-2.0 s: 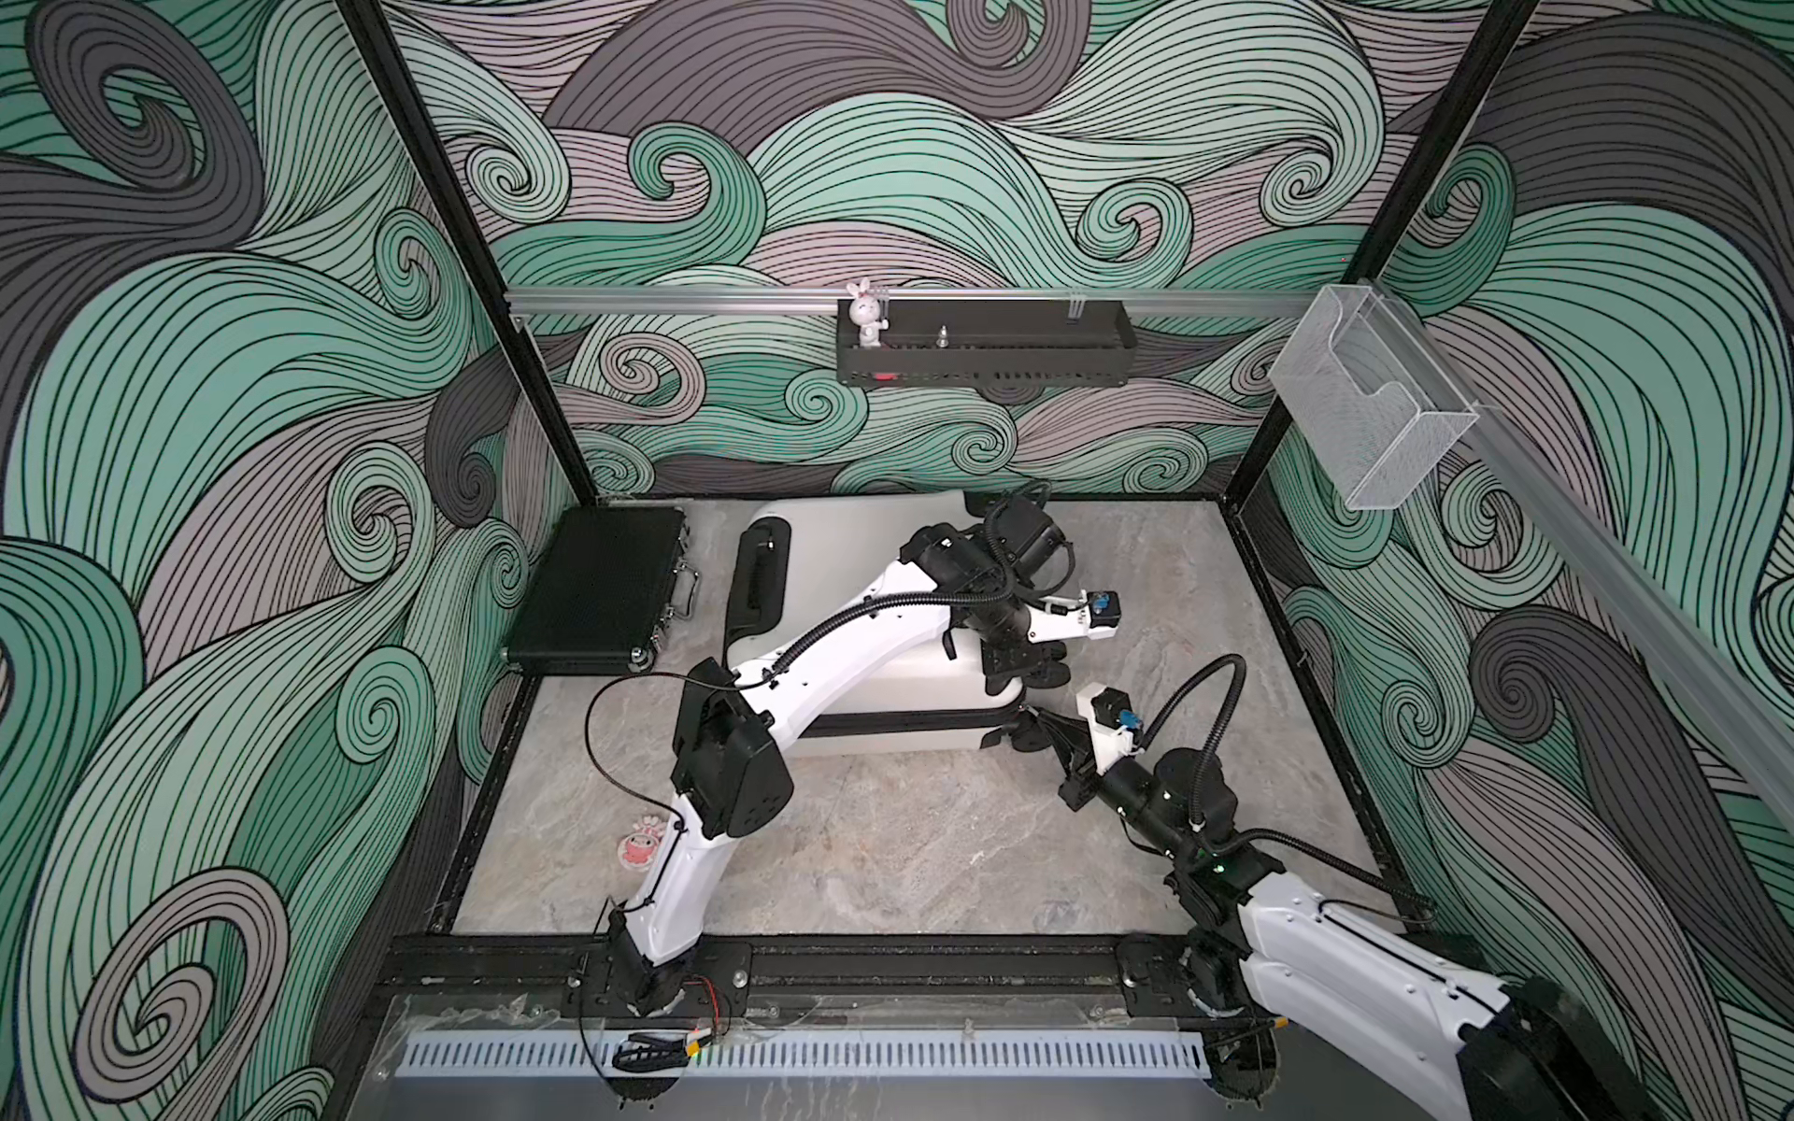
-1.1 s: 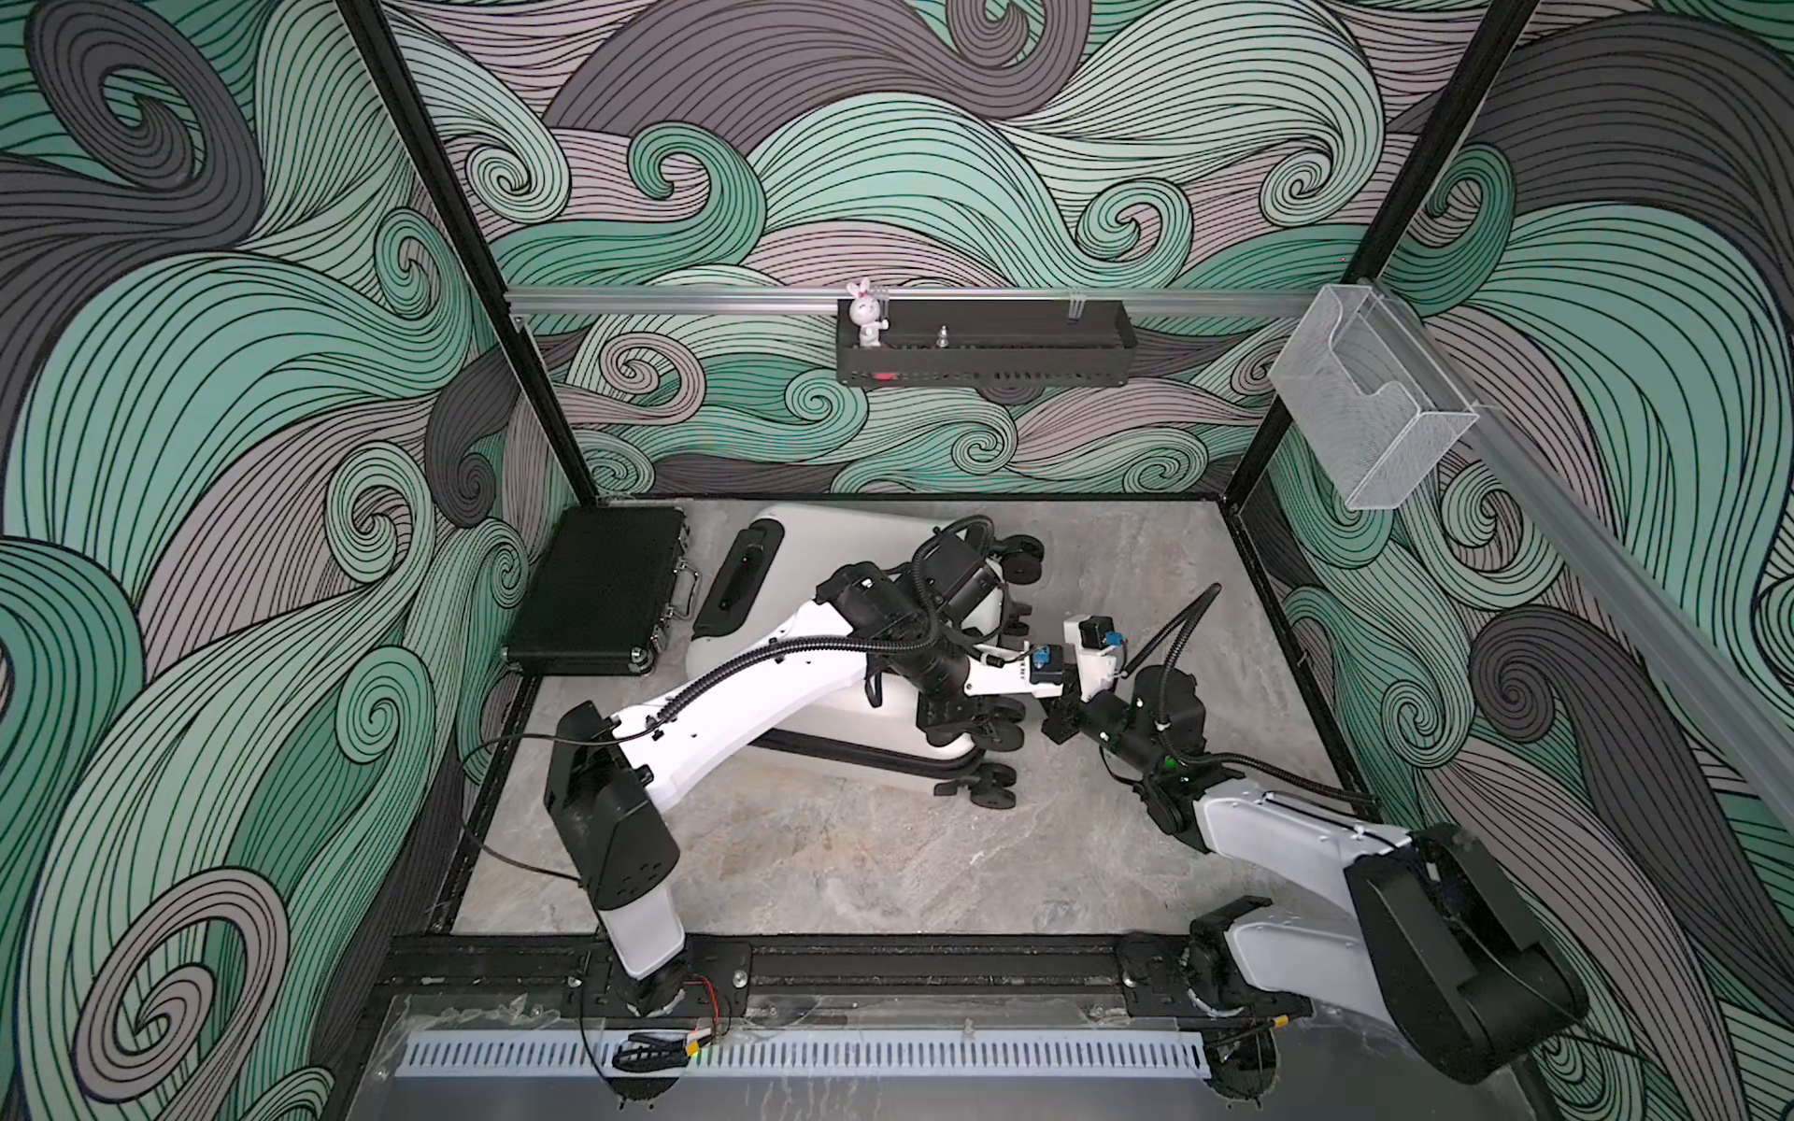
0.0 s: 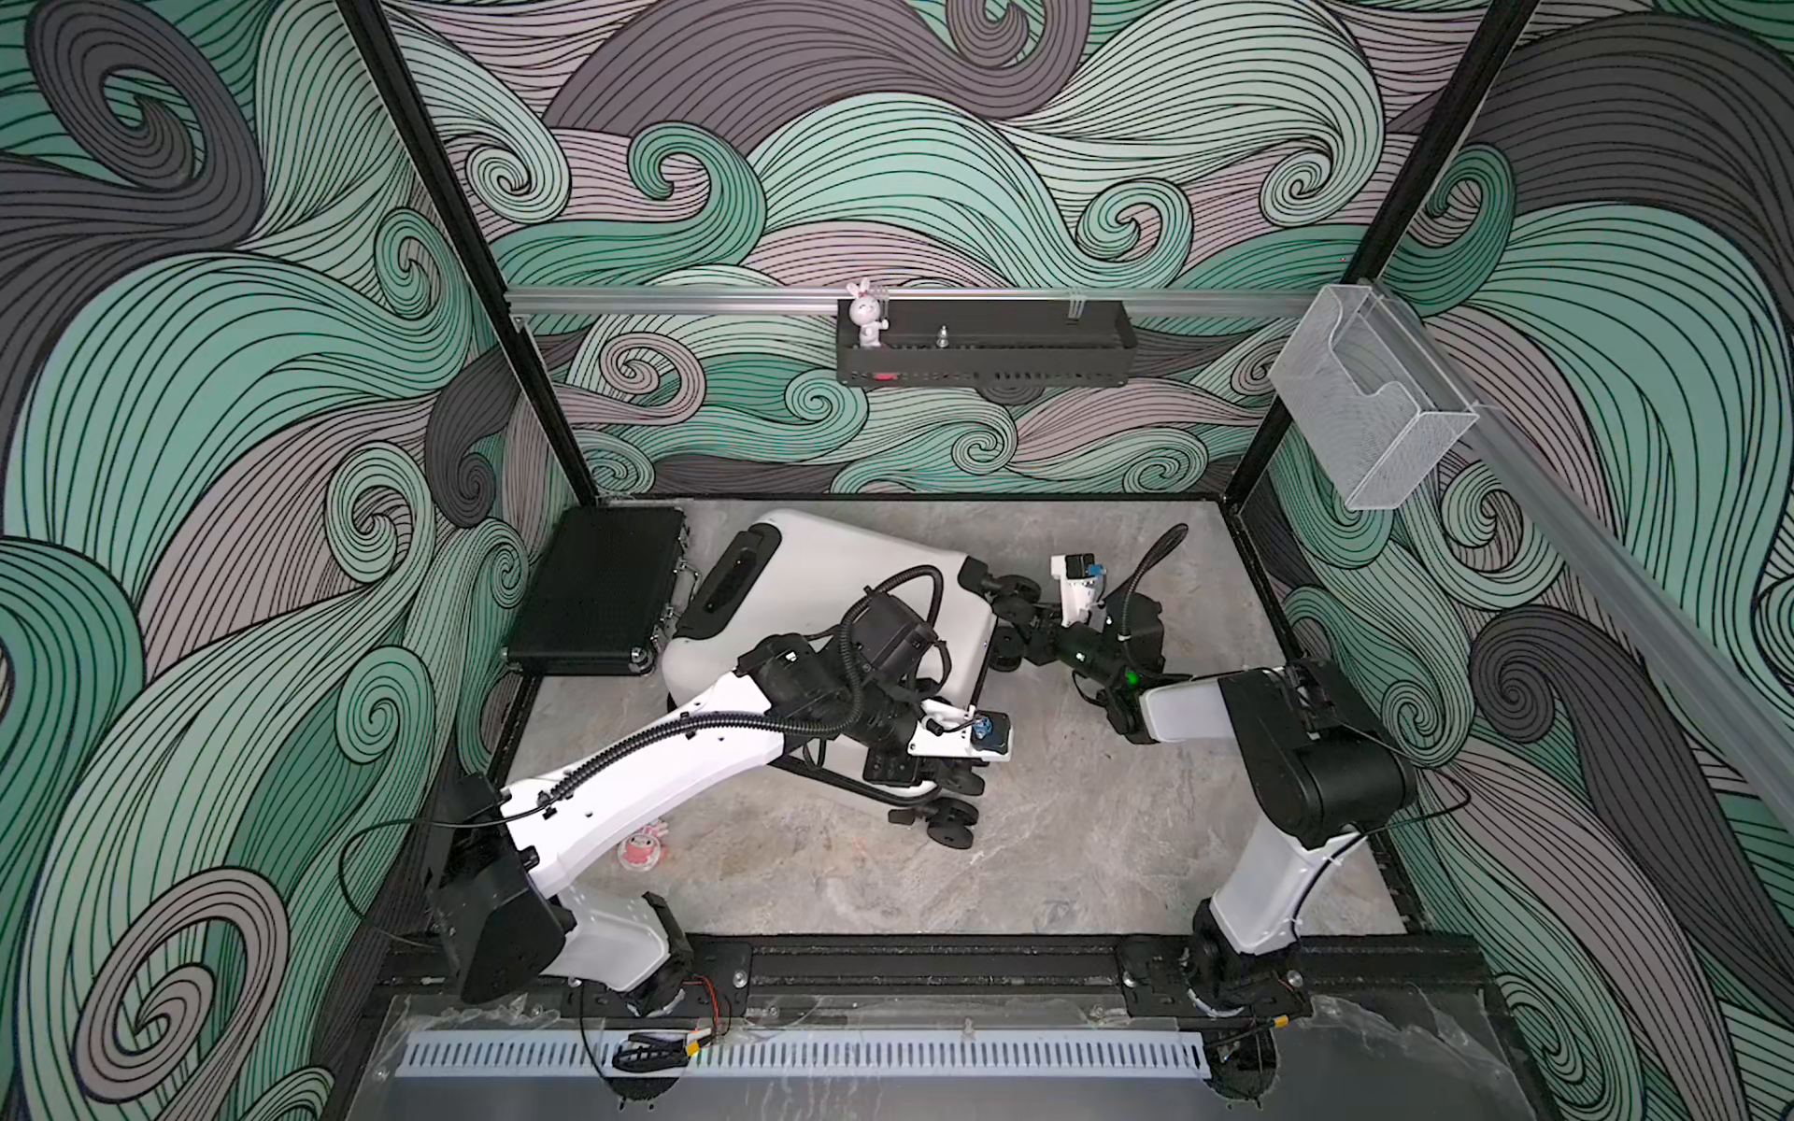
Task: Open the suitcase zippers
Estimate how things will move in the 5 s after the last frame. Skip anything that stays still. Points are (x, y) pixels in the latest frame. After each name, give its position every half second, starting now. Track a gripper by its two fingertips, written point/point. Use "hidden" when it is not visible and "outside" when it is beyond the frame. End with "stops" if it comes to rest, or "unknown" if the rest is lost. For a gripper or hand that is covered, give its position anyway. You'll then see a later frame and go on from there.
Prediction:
white hard-shell suitcase: (830, 667) (824, 681) (833, 712) (844, 690) (858, 681) (858, 681) (858, 681) (858, 681) (852, 677) (842, 661) (834, 647)
robot's left gripper: (959, 753)/(954, 785) (967, 767)/(962, 798) (980, 812)/(973, 843) (991, 741)/(993, 793) (898, 625)/(940, 692) (810, 634)/(869, 677) (798, 641)/(859, 679) (799, 640)/(859, 678) (801, 640)/(855, 681) (794, 655)/(832, 723) (832, 774)/(820, 837)
robot's right gripper: (1008, 605)/(1009, 605) (992, 580)/(993, 580) (1009, 575)/(1010, 575) (1058, 558)/(1081, 557) (1048, 595)/(1078, 578) (1001, 724)/(1017, 683) (1002, 787)/(1013, 730) (994, 791)/(1004, 746) (988, 775)/(994, 749) (977, 643)/(987, 626) (977, 564)/(988, 551)

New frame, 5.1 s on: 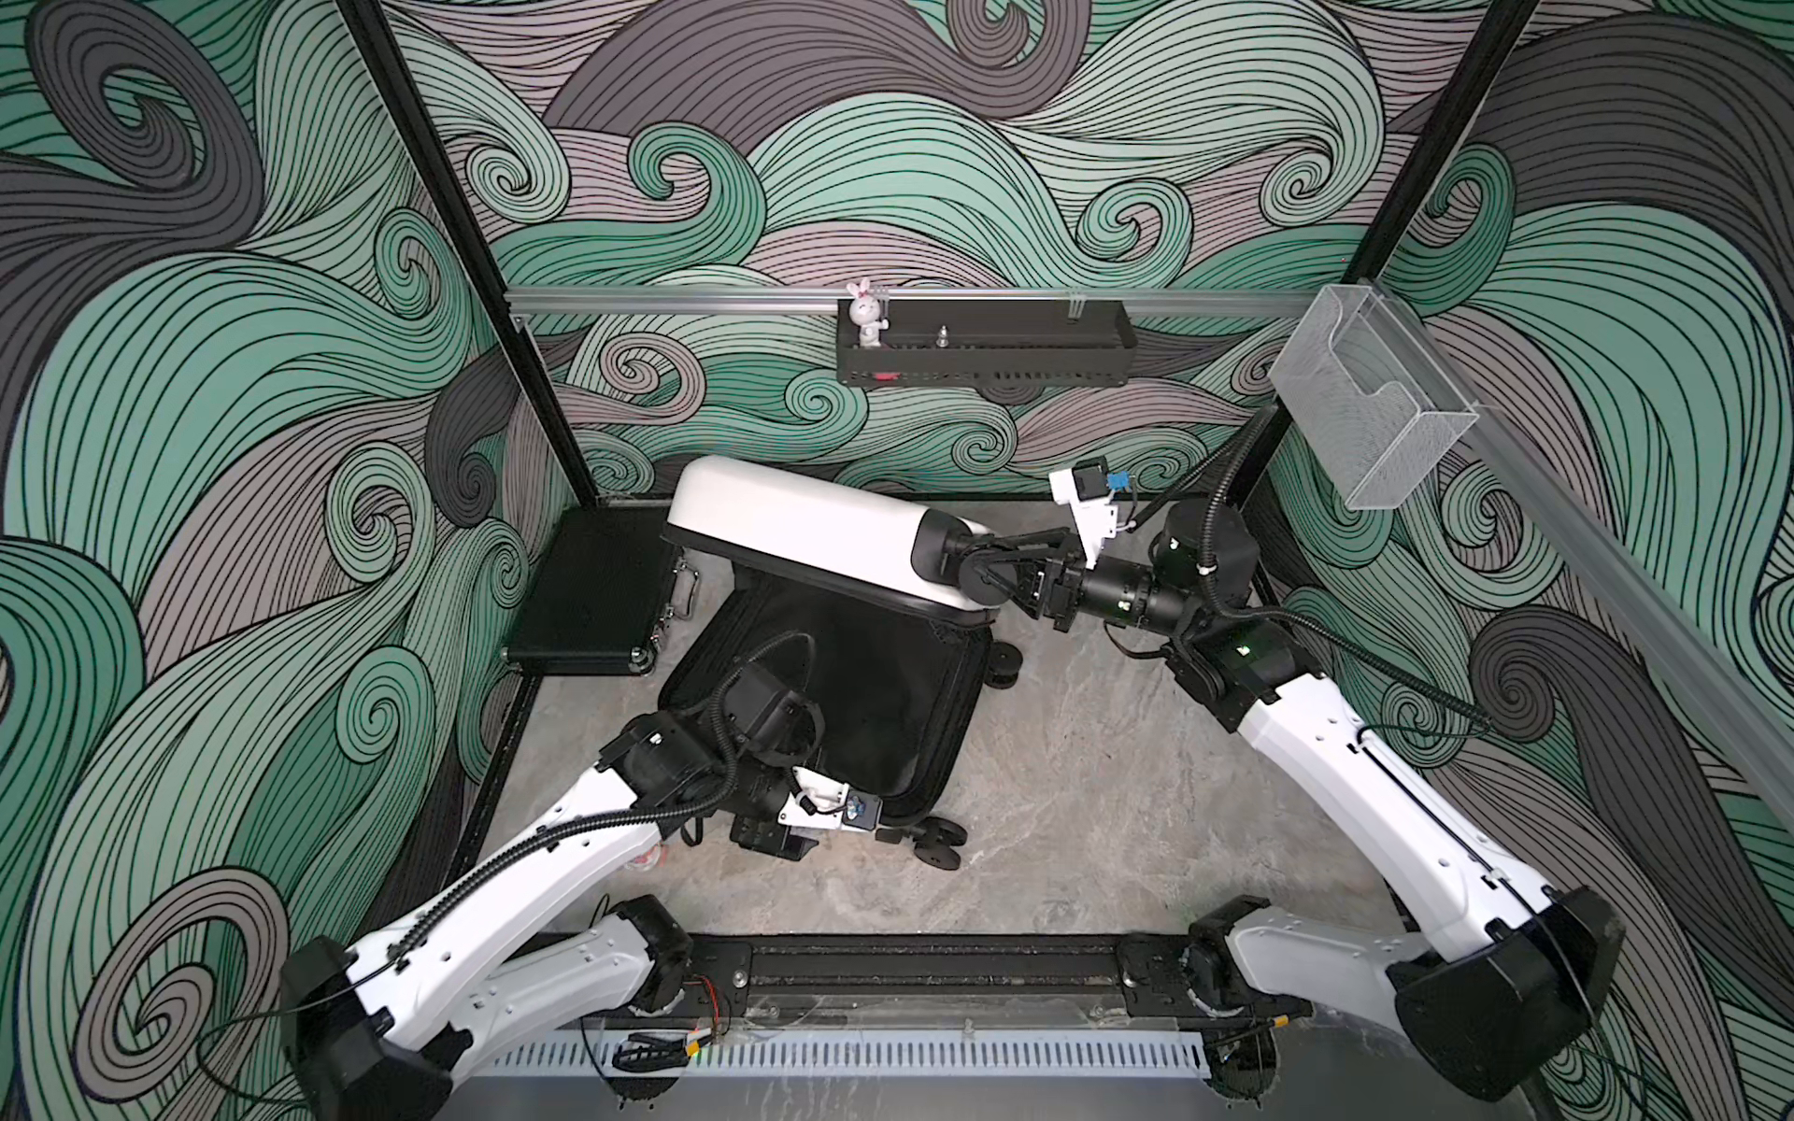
white hard-shell suitcase: (833, 645) (869, 645) (906, 645) (925, 659) (945, 668) (952, 676) (933, 678) stops
robot's left gripper: (831, 783)/(816, 843) (834, 801)/(829, 813) (804, 838)/(802, 842) (785, 856)/(783, 860) (777, 863)/(775, 867) (771, 866)/(768, 870) (781, 869)/(779, 873) (803, 857)/(802, 861) (819, 849)/(818, 853) (838, 850)/(836, 853) (870, 856)/(869, 860)
robot's right gripper: (976, 560)/(988, 547) (990, 545)/(1001, 536) (1100, 505)/(1114, 506) (1171, 529)/(1185, 539) (1209, 582)/(1227, 594) (1220, 591)/(1238, 608) (1194, 568)/(1208, 586) (1166, 552)/(1177, 569) (1150, 550)/(1159, 568) (1148, 546)/(1155, 564) (1137, 582)/(1157, 609)

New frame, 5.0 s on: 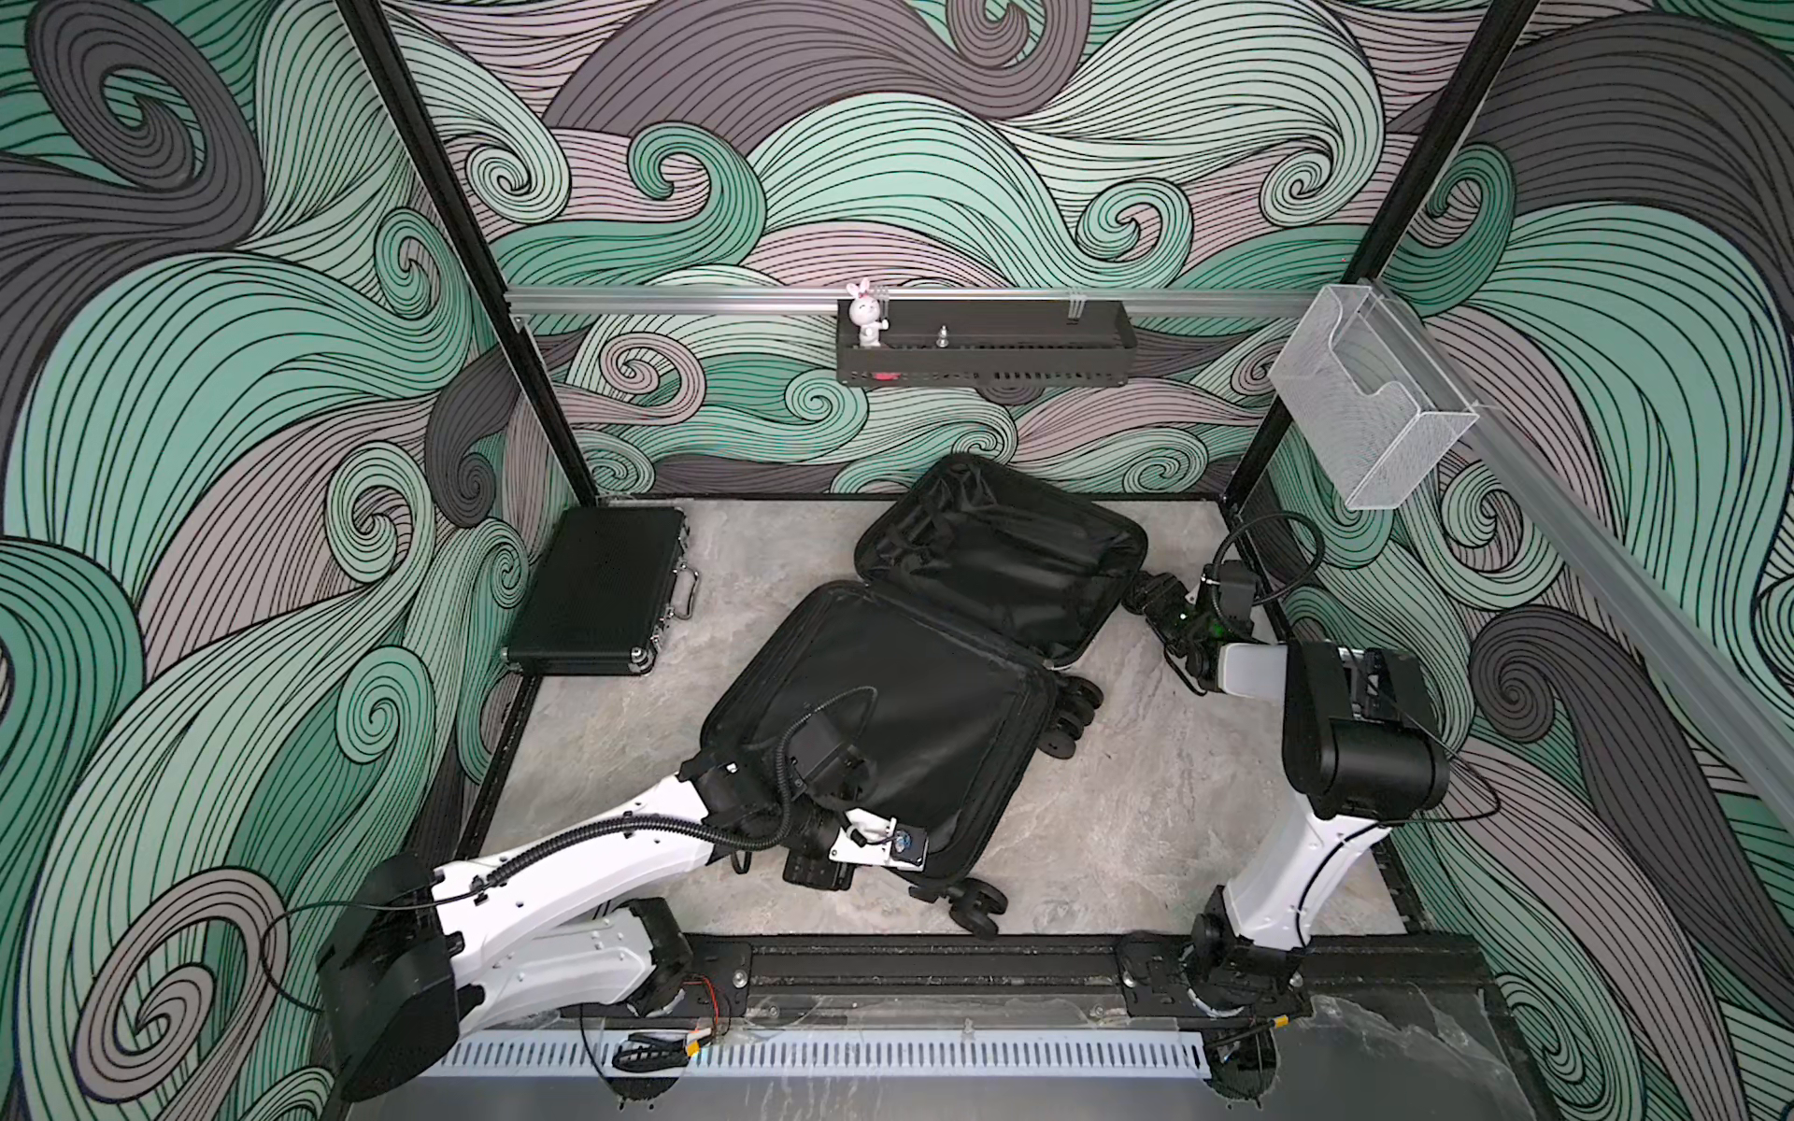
robot's left gripper: (870, 856)/(869, 860) (927, 848)/(928, 852) (991, 841)/(992, 845) (957, 740)/(992, 793) (754, 658)/(809, 651) (787, 697)/(831, 683) (757, 674)/(812, 663) (635, 619)/(713, 610) (643, 675)/(710, 667) (659, 648)/(723, 643) (660, 652)/(723, 647)
robot's right gripper: (1137, 582)/(1157, 609) (1113, 585)/(1135, 609) (1049, 582)/(1072, 600) (1059, 584)/(1089, 599) (1054, 637)/(1087, 645) (1042, 684)/(1073, 691) (1074, 689)/(1109, 694) (1151, 604)/(1219, 618) (1137, 643)/(1201, 654) (1109, 640)/(1172, 641) (1109, 640)/(1173, 641)

